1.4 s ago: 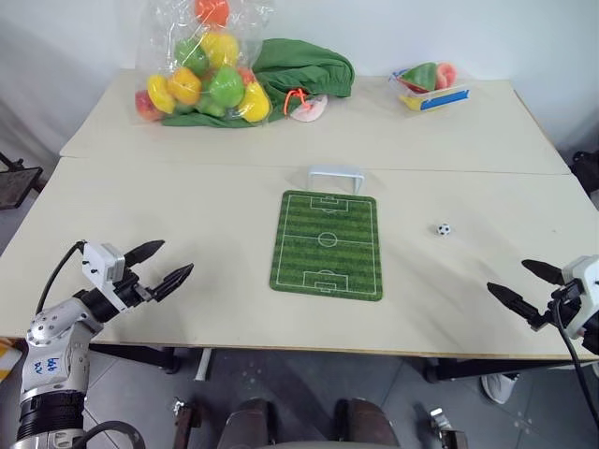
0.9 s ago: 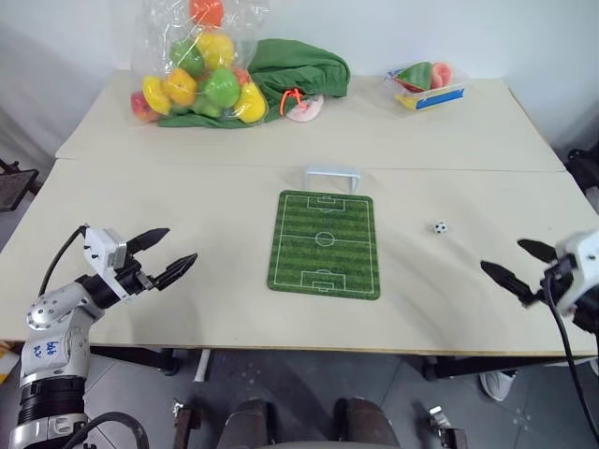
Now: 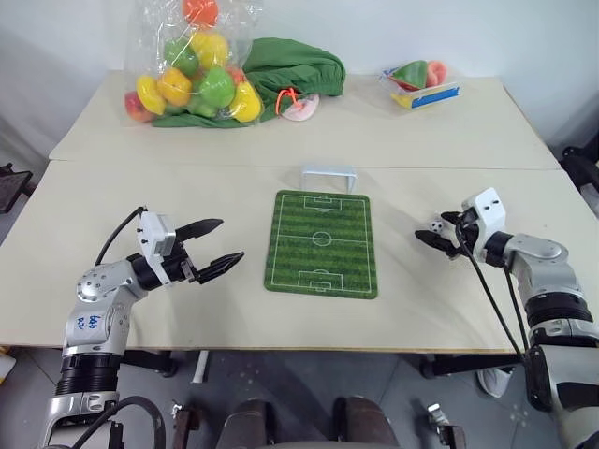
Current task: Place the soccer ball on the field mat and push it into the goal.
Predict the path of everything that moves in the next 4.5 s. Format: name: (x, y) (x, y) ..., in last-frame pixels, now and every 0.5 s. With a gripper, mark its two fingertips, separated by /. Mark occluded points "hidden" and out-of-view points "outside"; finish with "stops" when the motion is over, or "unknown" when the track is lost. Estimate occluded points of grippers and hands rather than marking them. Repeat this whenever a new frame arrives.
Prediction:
miniature soccer ball: (436, 225) (405, 208) (324, 257) (314, 268) (318, 276) (317, 279) (315, 280) (312, 223) (322, 197) (332, 183)
left gripper: (224, 221)/(244, 253) (223, 233)/(238, 269) (221, 250)/(230, 292) (216, 255)/(225, 298) (214, 250)/(225, 292) (213, 247)/(226, 289) (215, 248)/(226, 290) (215, 242)/(226, 285) (199, 227)/(218, 260) (187, 218)/(210, 241)
right gripper: (440, 215)/(415, 233) (398, 201)/(388, 212) (314, 251)/(313, 264) (303, 262)/(302, 275) (307, 259)/(303, 284) (303, 250)/(301, 281) (299, 293)/(299, 298) (314, 224)/(314, 227) (362, 220)/(356, 234) (403, 222)/(392, 247)

